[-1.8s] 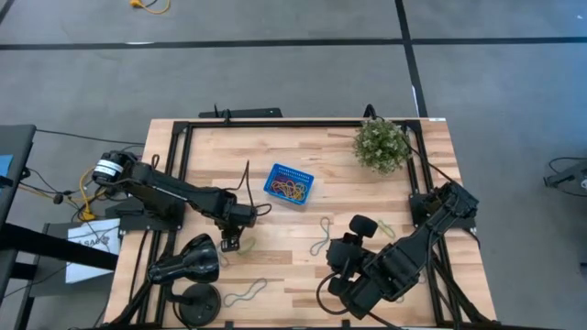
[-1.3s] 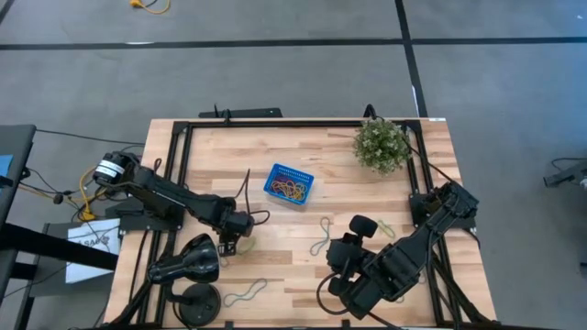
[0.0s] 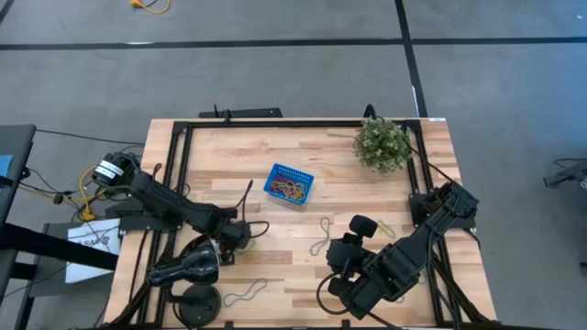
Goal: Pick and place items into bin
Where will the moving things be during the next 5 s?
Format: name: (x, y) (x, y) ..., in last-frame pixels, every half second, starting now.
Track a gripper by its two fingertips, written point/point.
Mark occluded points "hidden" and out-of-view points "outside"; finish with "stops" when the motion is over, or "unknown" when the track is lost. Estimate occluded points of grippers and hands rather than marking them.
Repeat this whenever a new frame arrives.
robot's left gripper: (235, 242)/(235, 245) (233, 241)/(233, 244) (236, 239)/(236, 240) (265, 198)/(265, 198) (288, 182)/(288, 182) (297, 172)/(297, 172) (301, 167)/(301, 167) (304, 178)/(304, 178) (298, 178)/(298, 178) (297, 174)/(298, 179) (303, 181)/(303, 188)
robot's right gripper: (329, 250)/(332, 241) (329, 250)/(332, 241) (329, 250)/(332, 240) (329, 250)/(332, 241) (338, 254)/(341, 245) (352, 270)/(355, 261) (360, 275)/(364, 266) (364, 238)/(368, 229) (371, 216)/(376, 209) (372, 230)/(376, 223) (338, 254)/(341, 246)

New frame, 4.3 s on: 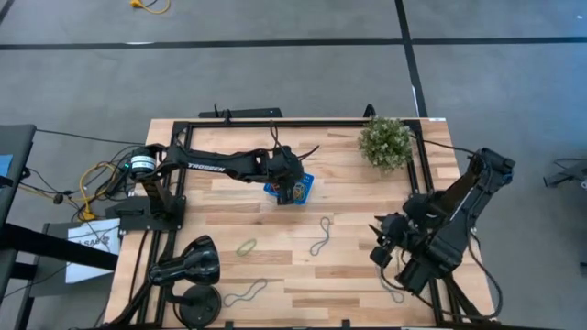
robot's left gripper: (298, 177)/(298, 178) (300, 177)/(301, 184) (305, 189)/(305, 196) stops
robot's right gripper: (370, 225)/(374, 218) (354, 242)/(357, 234) (332, 250)/(334, 243) (345, 236)/(349, 230) (356, 212)/(361, 206) (335, 234)/(338, 228) (327, 247)/(327, 240) (325, 243)/(325, 236) (326, 243)/(326, 236) (327, 242)/(327, 241) (322, 233)/(322, 233)

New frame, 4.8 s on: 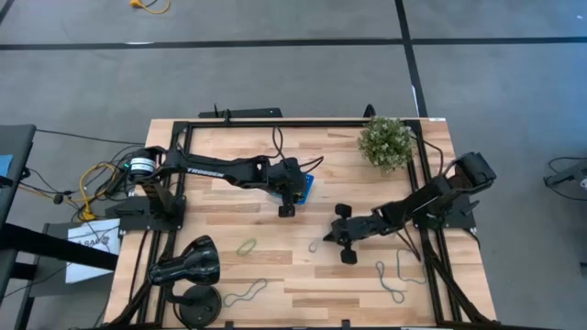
teal rubber band: (320, 237) (315, 213) (309, 188) (300, 179) (290, 181) (287, 185) stops
black desk lamp: (191, 278) (191, 278) (191, 278) (191, 278) (191, 278) (191, 278) (191, 278) (191, 278) (188, 280) (184, 282) (178, 276)
robot's left gripper: (304, 189)/(304, 196) (306, 172)/(307, 180) (292, 156)/(293, 166) (290, 157)/(291, 167) (287, 161)/(287, 171) (285, 163)/(285, 172) (285, 163)/(285, 173) (280, 167)/(281, 176) (271, 190)/(271, 199) (259, 242)/(257, 251) (262, 241)/(260, 250)
robot's right gripper: (324, 239)/(324, 239) (317, 215)/(317, 215) (313, 183)/(313, 183) (308, 173)/(308, 173) (287, 175)/(287, 175) (286, 177)/(286, 177) (288, 180)/(289, 177) (283, 191)/(286, 182) (318, 204)/(320, 195) (343, 226)/(345, 218) (347, 224)/(350, 216)

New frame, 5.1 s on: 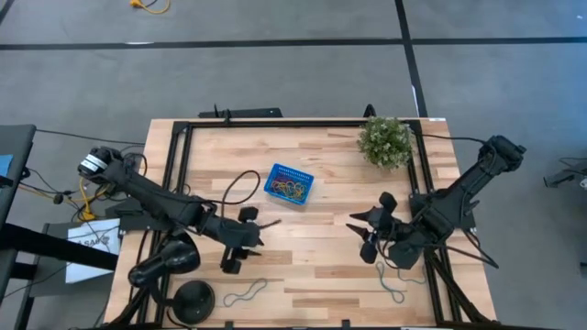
teal rubber band: (246, 292) (246, 292) (246, 292) (246, 292) (246, 291) hidden hidden hidden (271, 256) hidden hidden
robot's left gripper: (263, 246)/(261, 254) (270, 270)/(266, 277) (269, 276)/(265, 283) (268, 274)/(265, 279) (267, 274)/(266, 274) (278, 250)/(278, 250) (298, 195)/(298, 195) (282, 247)/(282, 247) (277, 252)/(275, 258) (275, 261)/(271, 270) (276, 258)/(274, 263)

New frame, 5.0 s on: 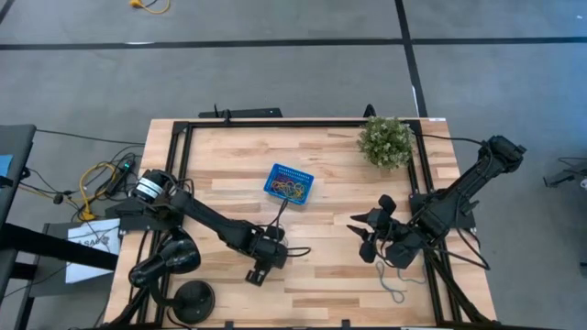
robot's left gripper: (276, 258)/(274, 263) (282, 247)/(282, 247) (297, 189)/(297, 189) (289, 181)/(289, 181) (293, 185)/(293, 185) (291, 184)/(291, 188) (302, 178)/(304, 186) stops
robot's right gripper: (348, 226)/(351, 218) (348, 226)/(351, 218) (348, 226)/(351, 219) (348, 226)/(351, 218) (348, 226)/(351, 219) (350, 238)/(352, 231) (379, 249)/(382, 243) (385, 271)/(389, 265) (381, 276)/(386, 272) (380, 281)/(385, 276) (383, 278)/(384, 278)

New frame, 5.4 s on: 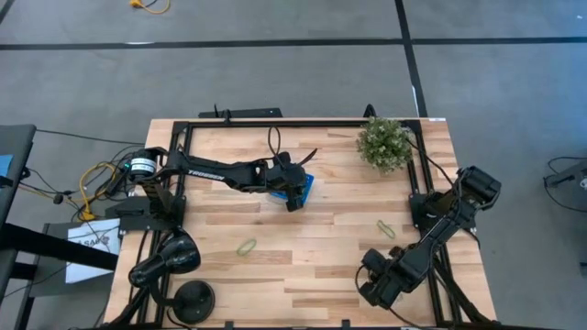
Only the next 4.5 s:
teal rubber band: (388, 282) (355, 233) (335, 204) hidden hidden hidden (288, 189) stops
robot's left gripper: (303, 178)/(306, 185) (304, 172)/(306, 180) (284, 147)/(287, 156) (275, 154)/(278, 163) (273, 156)/(276, 165) (273, 156)/(276, 165) (268, 156)/(271, 165) (268, 155)/(271, 164) (268, 155)/(272, 164) (272, 162)/(275, 171)
robot's right gripper: (376, 279)/(376, 279) (339, 240)/(339, 240) (327, 186)/(327, 186) (302, 172)/(302, 172) (288, 176)/(288, 176) (287, 183)/(291, 179) (316, 213)/(320, 206) (365, 228)/(370, 222) (399, 278)/(404, 273) (401, 270)/(407, 266)

